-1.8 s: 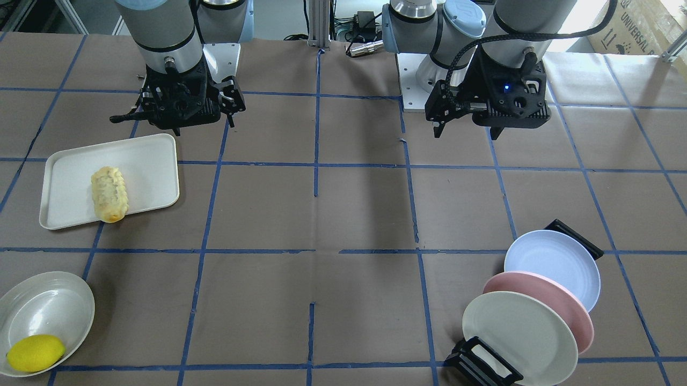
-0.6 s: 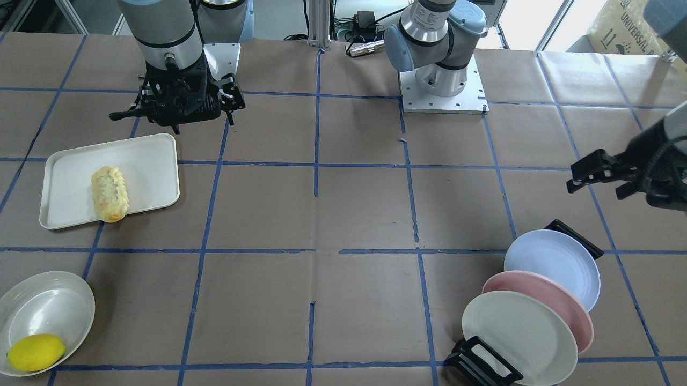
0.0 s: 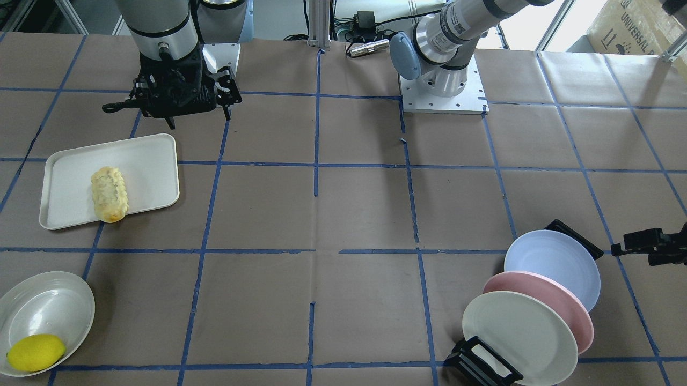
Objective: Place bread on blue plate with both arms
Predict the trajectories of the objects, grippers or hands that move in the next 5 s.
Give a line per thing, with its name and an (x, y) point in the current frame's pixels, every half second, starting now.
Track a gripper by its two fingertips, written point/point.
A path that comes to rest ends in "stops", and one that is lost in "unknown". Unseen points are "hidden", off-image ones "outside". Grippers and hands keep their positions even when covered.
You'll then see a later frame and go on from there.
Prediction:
yellow bread: (110, 194) (110, 194) (110, 194) (109, 193) (106, 190) (103, 187) (116, 173) (153, 148) (186, 132) (192, 131) (211, 152)
blue plate: (552, 271) (552, 271) (553, 270) (552, 263) (550, 235) (548, 207) (506, 182) (426, 180) (363, 208) (331, 224) (321, 231)
robot's left gripper: (647, 260)/(612, 251) (607, 280)/(581, 273) (585, 278)/(573, 275) (586, 276)/(583, 275) (597, 265)/(594, 265) (607, 230)/(604, 230) (550, 176)/(547, 175) (460, 175)/(456, 174) (398, 212)/(394, 211) (366, 228)/(362, 227) (350, 232)/(346, 231)
robot's right gripper: (227, 119)/(176, 127) (219, 120)/(171, 128) (170, 139)/(124, 147) (140, 162)/(97, 174) (134, 192)/(95, 206) (119, 196)/(97, 203) (121, 176)/(116, 177) (162, 148)/(157, 149) (197, 132)/(192, 132) stops

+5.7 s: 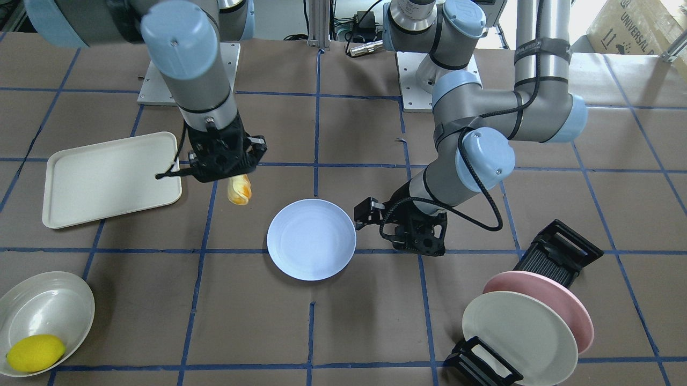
yellow bread: (239, 182) (280, 230) (307, 258) (308, 252) stops
robot's left gripper: (392, 233)/(359, 226) (460, 196)/(416, 194) (495, 161)/(445, 161) (506, 142)/(454, 142) (507, 141)/(455, 140) (510, 138)/(458, 136) (514, 139)/(461, 138) (505, 124)/(454, 123) stops
robot's right gripper: (243, 177)/(238, 179) (303, 236)/(299, 237) (322, 252)/(293, 261) (312, 230)/(269, 241) (231, 178)/(180, 187) (212, 131)/(162, 137) stops

